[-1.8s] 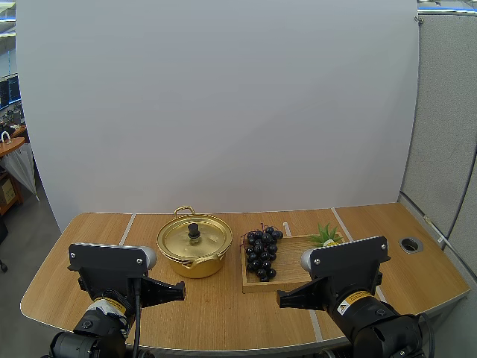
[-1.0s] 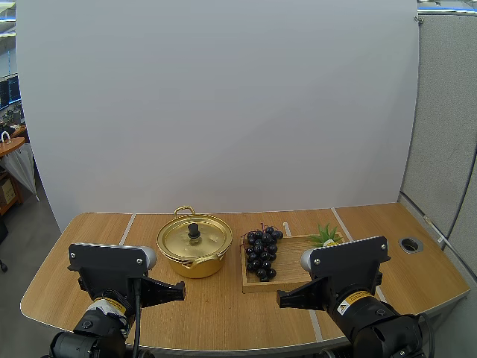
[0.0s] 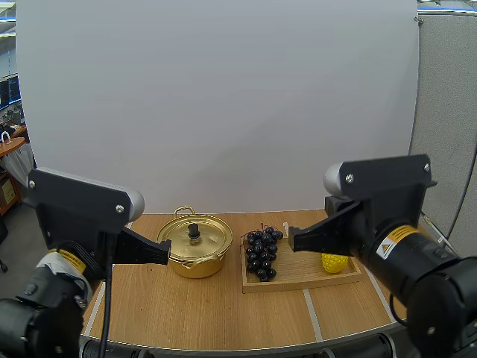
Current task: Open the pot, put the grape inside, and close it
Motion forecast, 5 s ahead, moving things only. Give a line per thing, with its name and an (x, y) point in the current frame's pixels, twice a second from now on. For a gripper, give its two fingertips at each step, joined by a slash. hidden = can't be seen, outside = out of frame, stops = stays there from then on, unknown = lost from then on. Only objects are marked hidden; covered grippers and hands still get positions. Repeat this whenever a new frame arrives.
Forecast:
gold pot lid with black knob: (195, 236) (195, 236) (195, 236) (195, 236) (195, 236) (195, 236) (195, 236) (195, 237) (195, 237) (192, 217) (177, 119)
robot's left gripper: (125, 201)/(125, 201) (114, 195)/(114, 195) (144, 207)/(144, 207) (140, 210)/(167, 213) (148, 211)/(183, 225) (166, 205)/(193, 220) (177, 215)/(200, 227) (190, 224)/(211, 237) (194, 230)/(203, 235) (194, 221)/(202, 225) (179, 111)/(189, 116)
robot's right gripper: (325, 218)/(325, 218) (331, 221)/(331, 221) (314, 238)/(315, 238) (293, 236)/(328, 232) stops

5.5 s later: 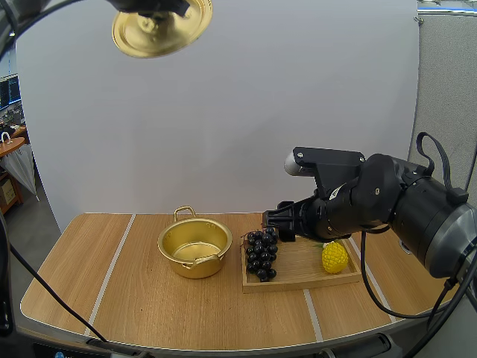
gold pot lid with black knob: (162, 20) (147, 0) stops
bunch of dark grapes: (262, 252) (262, 252) (262, 252) (262, 252) (262, 252) (262, 252) (262, 253) (260, 254) (259, 237) (238, 223) (199, 224)
robot's left gripper: (157, 19)/(170, 25) outside stops
robot's right gripper: (279, 232)/(319, 232) (271, 229)/(307, 230) (253, 215)/(288, 218) (253, 230)/(288, 233) (248, 235)/(282, 237) (248, 243)/(280, 244) (246, 252)/(276, 252) (250, 252)/(271, 252) (257, 234)/(273, 234) (242, 205)/(256, 205) (194, 194)/(208, 192)

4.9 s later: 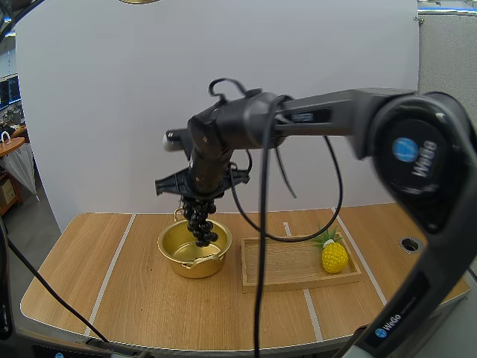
gold pot lid with black knob: (145, 0) (145, 0) (145, 0) (145, 0) (145, 0) (145, 0) (145, 0) (145, 0) (145, 0) (146, 3) (155, 24)
bunch of dark grapes: (199, 219) (197, 245) (194, 249) stops
robot's left gripper: outside outside outside outside outside outside outside outside outside outside (144, 6)/(157, 12)
robot's right gripper: (197, 192)/(210, 190) (195, 237)/(207, 234) (187, 248)/(212, 241) (184, 238)/(215, 230) (186, 209)/(221, 202) (213, 211)/(253, 204) (248, 247)/(289, 238) (282, 246)/(289, 245) (285, 246)/(285, 246) (287, 249)/(287, 249) (290, 247)/(290, 247)

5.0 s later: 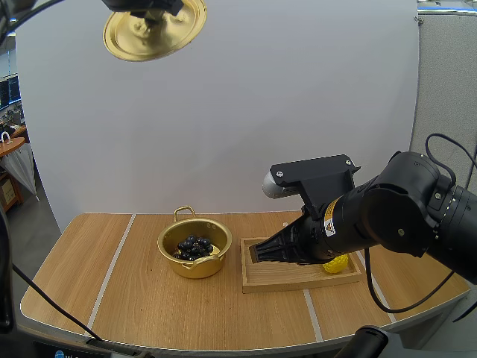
gold pot lid with black knob: (155, 24) (172, 103) (186, 178) (190, 216) (192, 226) (194, 230) (195, 236) stops
robot's left gripper: (144, 6)/(157, 12) (162, 70)/(173, 77) (185, 167)/(194, 172) (191, 215)/(198, 221) (192, 211)/(199, 217) (195, 225)/(201, 231) (196, 230)/(202, 235) (196, 230)/(202, 236) (189, 210)/(206, 225) (175, 149)/(198, 171) (146, 111)/(183, 138)
robot's right gripper: (290, 247)/(290, 247) (293, 244)/(294, 244) (294, 243)/(295, 243) (296, 241)/(296, 241) (297, 241)/(297, 241) (297, 241)/(297, 241) (297, 241)/(297, 241) (297, 241)/(297, 241) (297, 241)/(297, 241) (304, 236)/(304, 236) (328, 224)/(328, 224)

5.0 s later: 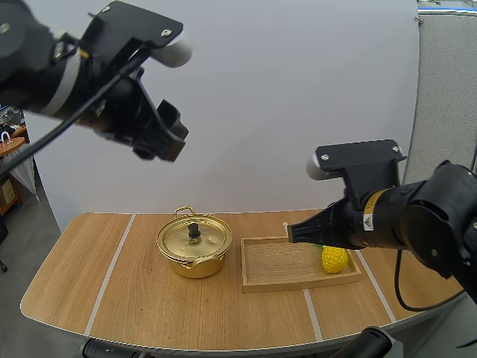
robot's left gripper: (146, 111)/(183, 138) (133, 160)/(177, 191) (138, 194)/(174, 220) (160, 224)/(160, 224) (143, 186)/(143, 186) (138, 218)/(138, 218) (144, 242)/(144, 242) (146, 261)/(146, 261) stops
robot's right gripper: (328, 224)/(328, 224) (341, 227)/(341, 227) (348, 226)/(349, 226) (333, 205)/(334, 205) (325, 183)/(325, 183) (319, 226)/(319, 226) (321, 249)/(322, 249) (318, 269)/(318, 269) (317, 275)/(317, 275) (316, 275)/(317, 275) (307, 277)/(307, 277)

